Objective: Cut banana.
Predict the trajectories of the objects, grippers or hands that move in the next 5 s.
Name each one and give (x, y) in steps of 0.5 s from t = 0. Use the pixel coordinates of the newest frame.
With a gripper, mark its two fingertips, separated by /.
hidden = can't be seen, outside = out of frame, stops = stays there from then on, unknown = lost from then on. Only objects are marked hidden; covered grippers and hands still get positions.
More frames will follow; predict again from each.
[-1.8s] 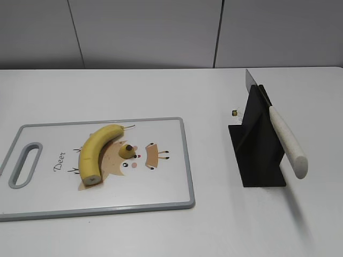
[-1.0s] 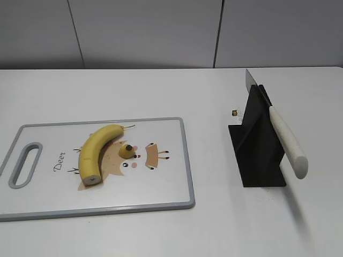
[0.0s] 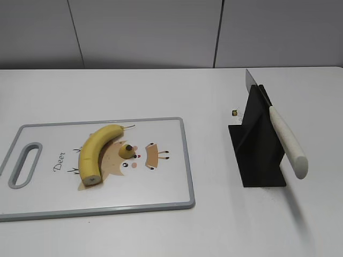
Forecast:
white-handled kitchen knife: (275, 122) (275, 122) (275, 122) (276, 122) (276, 122) (278, 117) (283, 88) (288, 59) (283, 29) (261, 12) (206, 33)
robot's right gripper: outside outside outside (288, 138)/(323, 135) (272, 158)/(303, 155) (274, 163)/(292, 161) (283, 148)/(296, 147) (289, 77)/(301, 77) (300, 31)/(313, 31) (284, 30)/(294, 26) (243, 43)/(248, 36)

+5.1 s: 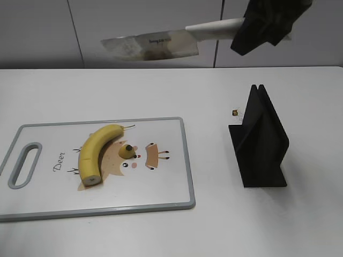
white-handled kitchen knife: (192, 40) (148, 80) (118, 95) (110, 99) (111, 137) (113, 156) (114, 159) (112, 156) (113, 157) (113, 163) (112, 162)
robot's left gripper: outside (6, 68)/(7, 108) (34, 97)/(31, 130) (25, 127)/(25, 127) (38, 151)/(38, 152) (51, 176)/(51, 177) (55, 184)/(55, 184) (51, 177)/(51, 177) (56, 178)/(56, 178) (61, 190)/(61, 190) (61, 191)/(61, 191)
robot's right gripper: (234, 52)/(237, 44) (196, 85)/(196, 77) (167, 97)/(166, 90) (160, 100)/(159, 92) (173, 144)/(173, 136) (173, 155)/(174, 147) (171, 155)/(171, 146) (170, 153)/(170, 144) (169, 152)/(169, 142) (169, 164)/(169, 154) (168, 166)/(169, 156)

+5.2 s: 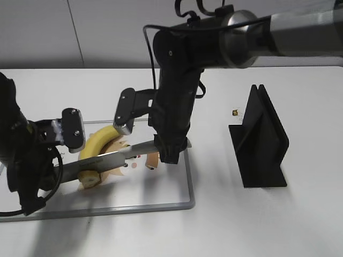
white-handled kitchen knife: (111, 161) (105, 133) (111, 119) (120, 109) (136, 86) (161, 44) (230, 21) (289, 45) (295, 78) (291, 99) (281, 117)
robot's left gripper: (55, 190)/(55, 190) (43, 155)/(43, 155) (41, 143)/(42, 158) (21, 103)/(29, 141) outside outside outside stops
robot's right gripper: (167, 158)/(167, 148) (164, 128)/(165, 118) (164, 122)/(165, 111) (171, 112)/(172, 104) (183, 98)/(184, 90) (201, 73)/(207, 67) (250, 54)/(262, 51) (313, 83)/(326, 82) (302, 117)/(314, 117) (299, 128)/(311, 129) (286, 148)/(297, 148)

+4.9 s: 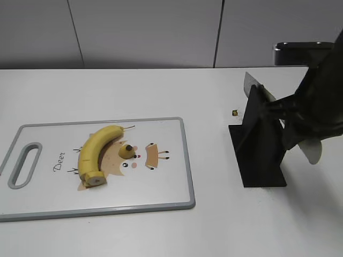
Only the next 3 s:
white-handled kitchen knife: (282, 116) (275, 122) stops
robot's right gripper: (287, 147)/(298, 147) (271, 153)/(300, 155) (320, 156)/outside outside outside stops

